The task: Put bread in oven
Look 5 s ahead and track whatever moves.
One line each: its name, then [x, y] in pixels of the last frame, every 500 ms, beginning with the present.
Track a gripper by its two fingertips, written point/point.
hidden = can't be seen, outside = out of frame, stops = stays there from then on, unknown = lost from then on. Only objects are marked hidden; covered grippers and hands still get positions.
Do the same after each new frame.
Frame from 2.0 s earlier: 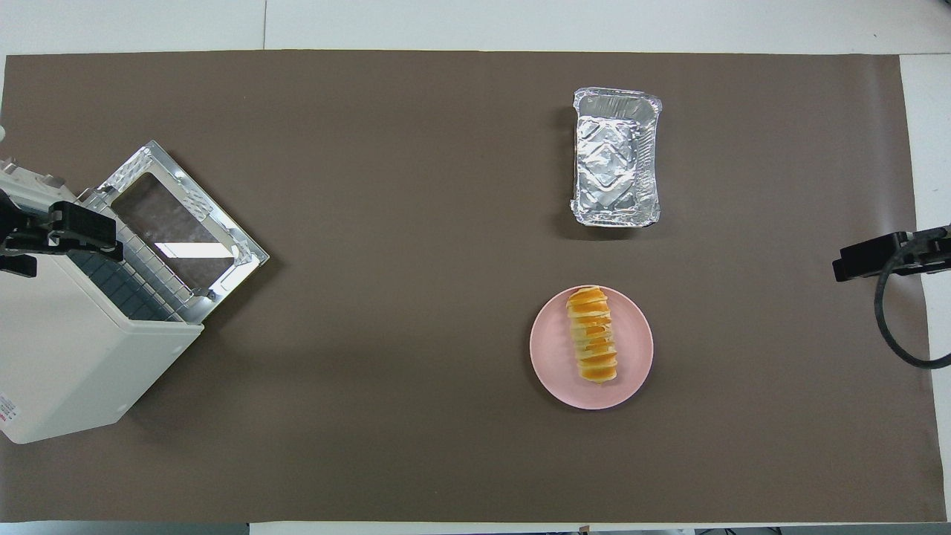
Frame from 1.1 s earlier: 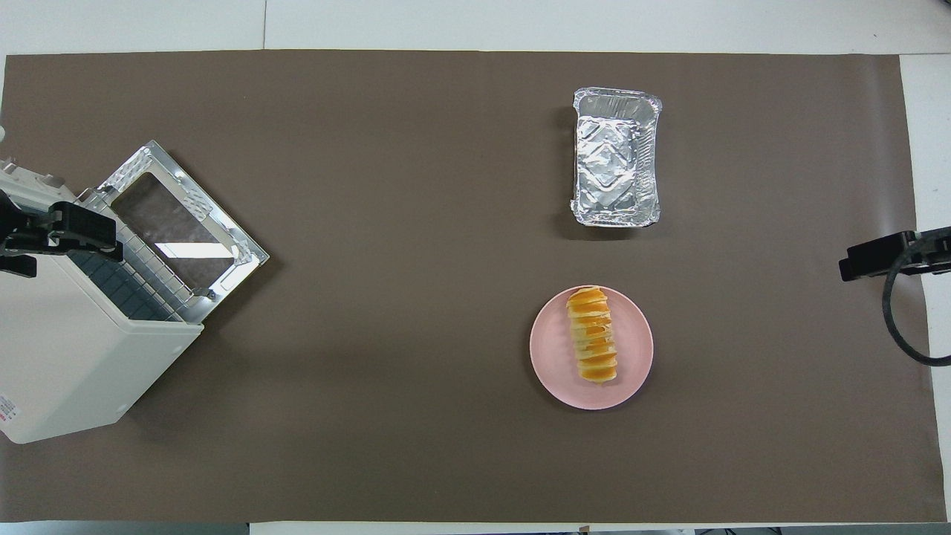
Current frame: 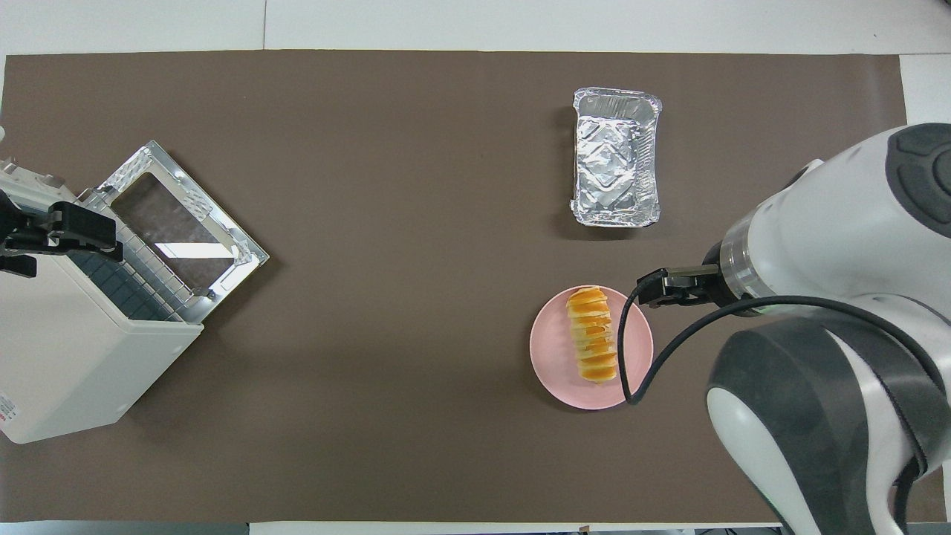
golden ridged bread loaf: [593, 334] [593, 334] [593, 334] [593, 334] [593, 334] [593, 334] [590, 334] [585, 333] [581, 326] [604, 261] [630, 188]
robot's right gripper: [731, 296]/[655, 298] [723, 290]/[648, 290] [647, 303]/[580, 299] [639, 313]/[577, 309] [626, 325]/[570, 323] [627, 336]/[573, 337] [610, 338]/[558, 340] [596, 334]/[563, 336] [582, 328]/[573, 328] [598, 274]/[589, 274] [635, 192]/[627, 191]

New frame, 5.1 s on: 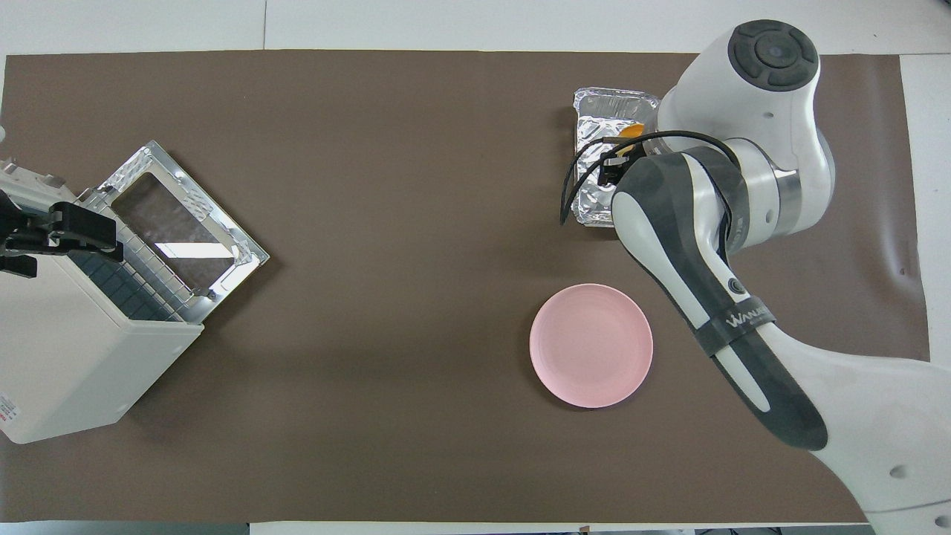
golden ridged bread loaf: [635, 177] [629, 162] [634, 150] [630, 144] [621, 143] [609, 143] [607, 145] stops
robot's right gripper: [632, 185]/[624, 185] [623, 169]/[617, 169] [631, 158]/[631, 158] [622, 153]/[622, 153] [615, 153]/[615, 153] [601, 149]/[599, 149] [622, 148]/[590, 148] [632, 147]/[584, 147] [654, 139]/[601, 139] [677, 143]/[625, 144] [665, 157]/[627, 158]

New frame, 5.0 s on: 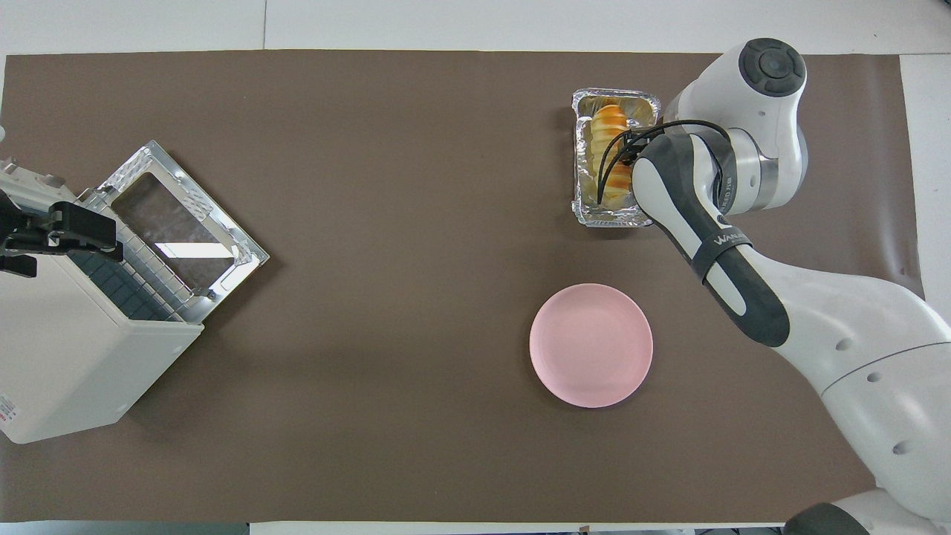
golden ridged bread loaf: [611, 152] [609, 153] [612, 156] [585, 155] [461, 182] [407, 209] [394, 221] [394, 228] stops
aluminium foil tray: [617, 158] [617, 160] [615, 163] [588, 163] [457, 190] [400, 218] [387, 230] [389, 238] stops
robot's right gripper: [665, 157]/[627, 158] [646, 159]/[645, 159] [649, 159]/[648, 159] [627, 156]/[626, 156] [501, 192]/[500, 191] [437, 223]/[435, 223] [427, 238]/[426, 237] [428, 239]/[427, 239] [444, 239]/[421, 235] [538, 188]/[487, 163] [642, 172]/[587, 153]

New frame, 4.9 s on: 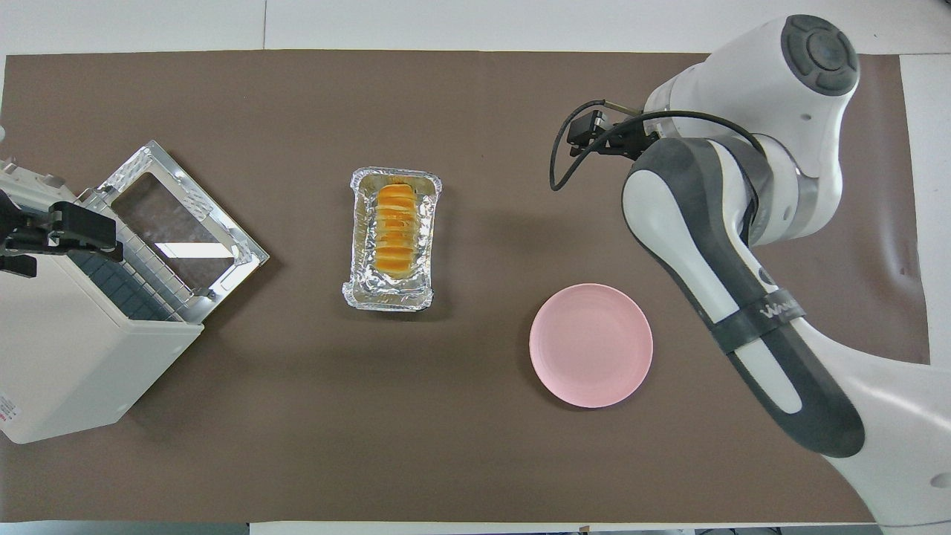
robot's left gripper: [112, 251]/[29, 266] [112, 251]/[29, 266] [112, 251]/[29, 266] [113, 251]/[30, 266] [207, 271]/[123, 270] [369, 267]/[294, 257] [482, 267]/[422, 263] [479, 259]/[424, 258] [469, 254]/[419, 255] [461, 252]/[432, 254] [437, 250]/[433, 250]
robot's right gripper: [625, 170]/[571, 149] [757, 178]/[695, 177] [884, 212]/[812, 219] [903, 248]/[827, 257] stops

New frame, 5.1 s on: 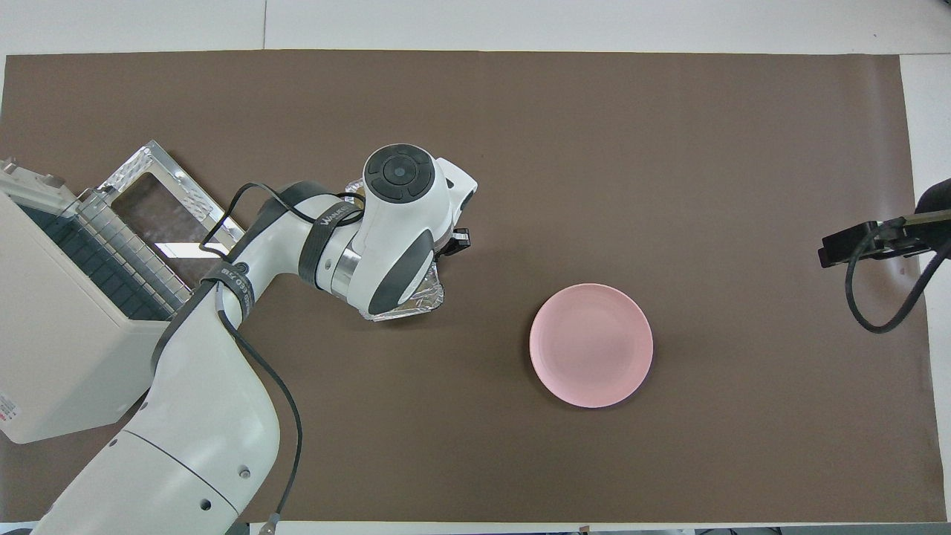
golden ridged bread loaf: hidden [328, 207] [226, 188] [161, 212] [101, 235] [105, 250] stops
aluminium foil tray: [389, 245] [334, 221] [224, 198] [160, 217] [101, 235] [104, 246] [108, 250] stops
robot's left gripper: [432, 254]/[431, 254] [388, 218]/[387, 218] [268, 177]/[267, 177] [190, 185]/[190, 186] [143, 219]/[142, 219] [146, 239]/[145, 239] [149, 240]/[143, 243] [179, 213]/[127, 240] [182, 184]/[118, 208] [205, 165]/[134, 182] [129, 245]/[44, 244]

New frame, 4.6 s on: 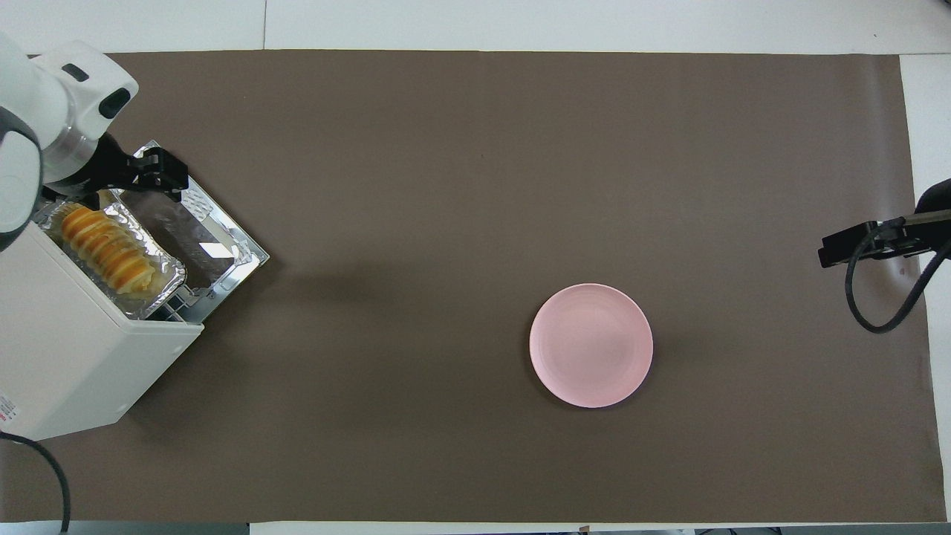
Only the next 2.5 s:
robot's left gripper: [174, 189]/[97, 198] [115, 264]/[28, 260] [137, 255]/[56, 250] [130, 250]/[49, 248] [130, 250]/[46, 247] [146, 256]/[66, 254]

